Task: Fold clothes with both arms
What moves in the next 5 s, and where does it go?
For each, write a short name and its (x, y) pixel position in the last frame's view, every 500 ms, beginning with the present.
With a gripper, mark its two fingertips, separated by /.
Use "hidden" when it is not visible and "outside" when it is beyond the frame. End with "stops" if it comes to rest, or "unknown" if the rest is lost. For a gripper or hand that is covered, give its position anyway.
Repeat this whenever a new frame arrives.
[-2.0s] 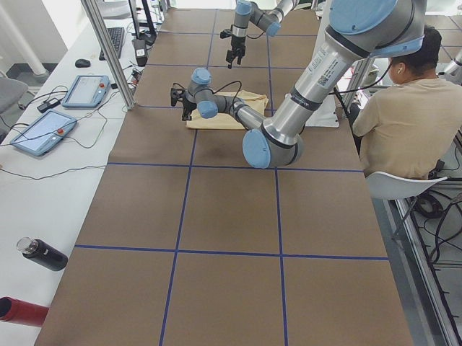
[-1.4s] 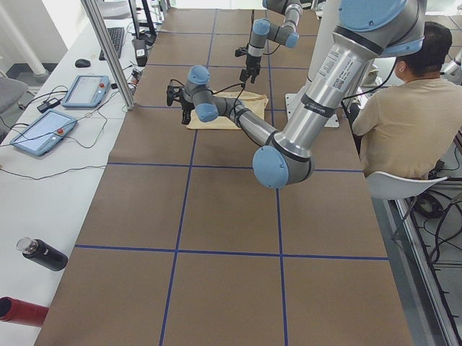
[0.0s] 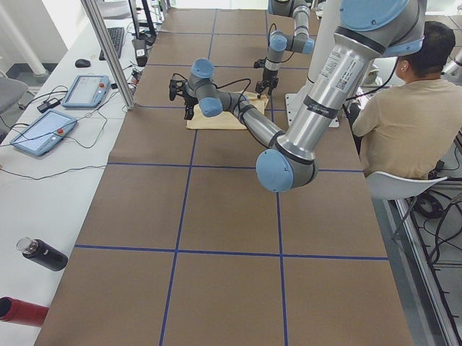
robot's left gripper: (186, 119)/(187, 105) (186, 118)/(187, 105) (187, 118)/(187, 105) (188, 115)/(188, 102) (196, 113)/(195, 99) (229, 115)/(225, 103) (257, 122)/(251, 111) (269, 124)/(263, 115) (271, 124)/(267, 117) stops
robot's right gripper: (258, 98)/(268, 95) (261, 99)/(267, 97) (262, 98)/(263, 98) (262, 96)/(262, 96) (263, 94)/(264, 94) (266, 94)/(267, 94) stops

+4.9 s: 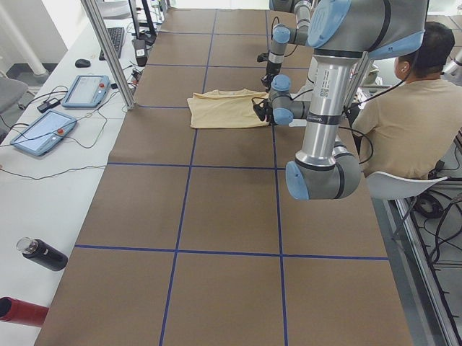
pale yellow shirt: (230, 110) (230, 109) (230, 108) (225, 108) (221, 109) (217, 109) (215, 109) stops
robot's left gripper: (270, 125)/(267, 121) (269, 120)/(269, 120) (274, 108)/(274, 108) (255, 101)/(255, 101) (222, 109)/(221, 109) (204, 117)/(204, 117) (197, 122)/(197, 122) (191, 126)/(190, 121) (179, 132)/(178, 122) (173, 148)/(177, 136) (162, 179)/(170, 167)
robot's right gripper: (267, 93)/(267, 92) (267, 92)/(267, 92) (268, 85)/(269, 85) (251, 77)/(252, 77) (224, 79)/(224, 79) (202, 86)/(202, 86) (194, 90)/(194, 90) (186, 90)/(193, 87) (176, 75)/(188, 69) (182, 49)/(191, 44) (196, 25)/(201, 20)

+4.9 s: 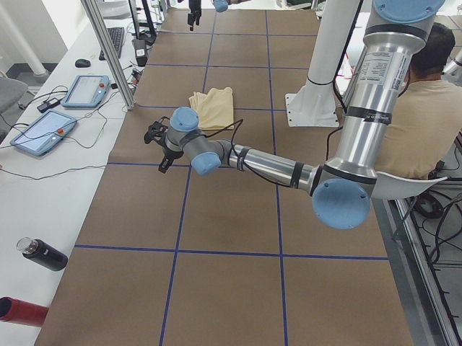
robot's left gripper: (164, 171)/(172, 159) (160, 203)/(172, 190) (166, 220)/(180, 199) (174, 232)/(189, 211) (182, 237)/(194, 214) (183, 232)/(195, 209) (184, 231)/(197, 208) (188, 232)/(200, 210) (188, 232)/(200, 209) (188, 228)/(200, 205) (187, 227)/(200, 205)
robot's right gripper: (192, 31)/(198, 25) (213, 13)/(215, 7) (219, 11)/(220, 6) (222, 13)/(223, 7) (226, 13)/(226, 7) (232, 14)/(232, 9) (231, 13)/(232, 7) (232, 11)/(232, 6) (233, 10)/(234, 4) stops

